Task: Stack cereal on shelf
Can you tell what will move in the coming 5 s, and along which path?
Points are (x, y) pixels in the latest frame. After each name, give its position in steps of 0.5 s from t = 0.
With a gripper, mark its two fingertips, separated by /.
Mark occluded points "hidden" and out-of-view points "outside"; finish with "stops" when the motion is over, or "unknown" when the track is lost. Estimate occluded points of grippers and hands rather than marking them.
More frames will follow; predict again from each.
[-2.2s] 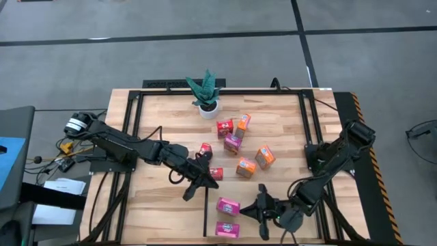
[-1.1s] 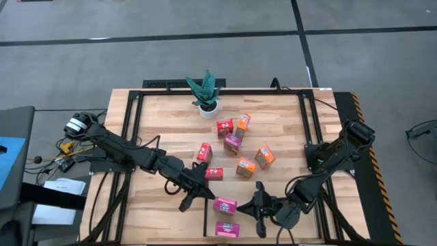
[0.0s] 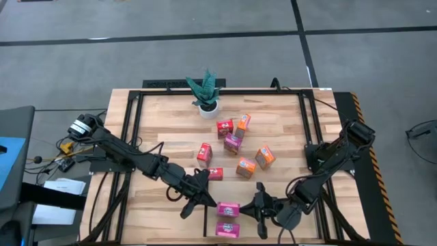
robot's left gripper: (217, 205)/(217, 205) (217, 206)/(217, 206) (216, 207)/(216, 207) (216, 207)/(216, 207) (216, 207)/(216, 207) (216, 207)/(216, 207) (216, 207)/(216, 207) (216, 207)/(216, 207) (210, 209)/(210, 209) (197, 225)/(197, 225) (214, 244)/(214, 244)
robot's right gripper: (237, 210)/(237, 210) (238, 212)/(238, 211) (240, 215)/(240, 214) (245, 227)/(245, 226) outside (232, 243)/(232, 242) (230, 239)/(230, 239) (236, 234)/(236, 233) (241, 242)/(241, 242) (241, 238)/(241, 237) (240, 234)/(240, 233)

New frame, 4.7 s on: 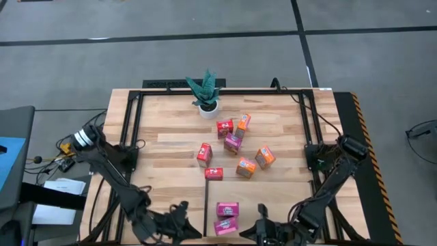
robot's left gripper: (203, 237)/(203, 237) (216, 241)/(216, 241) (217, 231)/(217, 231) (203, 219)/(203, 219) (184, 168)/(184, 174) (176, 131)/(179, 144) (178, 125)/(181, 138) stops
robot's right gripper: (240, 235)/(240, 234) (240, 234)/(240, 233) (240, 234)/(240, 233) (249, 219)/(250, 218) (242, 162)/(245, 151) (232, 149)/(236, 136) stops

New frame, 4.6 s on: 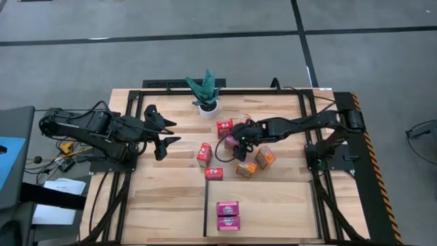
purple cereal box: (234, 142) (233, 143) (233, 143) (233, 143) (234, 155) (235, 166) (235, 173) (235, 179) (235, 185) (239, 189) (240, 190)
robot's right gripper: (232, 148)/(237, 136) (230, 148)/(235, 136) (231, 147)/(235, 138) (232, 145)/(234, 139) (240, 146)/(241, 140) (240, 167)/(240, 159) (239, 190)/(238, 182) (236, 190)/(236, 182) (234, 192)/(236, 182) (235, 195)/(236, 182) (236, 196)/(237, 183)

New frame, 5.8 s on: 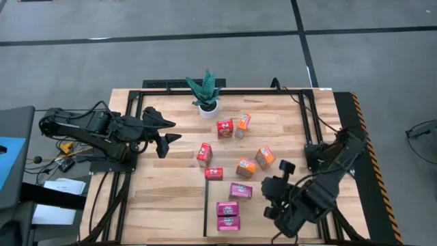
purple cereal box: (240, 191) (238, 192) (237, 193) (236, 193) (235, 193) (235, 193) (235, 193) (231, 193) stops
robot's left gripper: (176, 124)/(181, 135) (176, 124)/(181, 135) (176, 124)/(181, 135) (176, 124)/(181, 135) (176, 124)/(181, 135) (177, 123)/(181, 135) (181, 126)/(185, 138) (185, 131)/(189, 143) (186, 131)/(189, 144) (186, 134)/(189, 146) (186, 135)/(189, 148)
robot's right gripper: (261, 182)/(262, 181) (253, 181)/(254, 179) (246, 182)/(246, 181) (242, 181)/(243, 179) (237, 183)/(237, 182) (235, 180)/(235, 180) (252, 193)/(252, 192) (244, 190)/(244, 190) (242, 194)/(242, 194) (256, 177)/(257, 174) (267, 159)/(276, 147)

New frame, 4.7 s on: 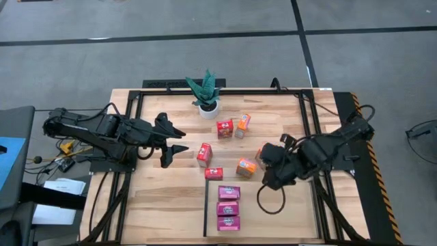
orange cereal box: (265, 158) (265, 158) (265, 158) (265, 156) (265, 157) (265, 174) (262, 206) (259, 212) (261, 215) stops
robot's right gripper: (266, 163)/(269, 157) (266, 159)/(276, 148) (264, 162)/(272, 152) (266, 159)/(270, 153) (270, 152)/(274, 147) (271, 176)/(272, 169) (267, 209)/(266, 201) (262, 214)/(261, 206) (263, 217)/(261, 204) (264, 226)/(261, 211) (271, 209)/(271, 200)

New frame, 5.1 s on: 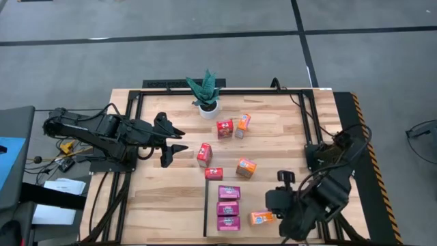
orange cereal box: (246, 168) (246, 168) (246, 168) (246, 168) (246, 168) (246, 168) (246, 168) (246, 168) (247, 167) (253, 162) (259, 155)
robot's right gripper: (273, 209)/(273, 202) (273, 213)/(273, 208) (269, 215)/(269, 211) (274, 211)/(274, 207) (266, 164)/(267, 152) (260, 170)/(261, 157) (250, 170)/(252, 157) (248, 171)/(250, 159) (249, 169)/(250, 161) (255, 162)/(256, 156) (267, 161)/(267, 155)

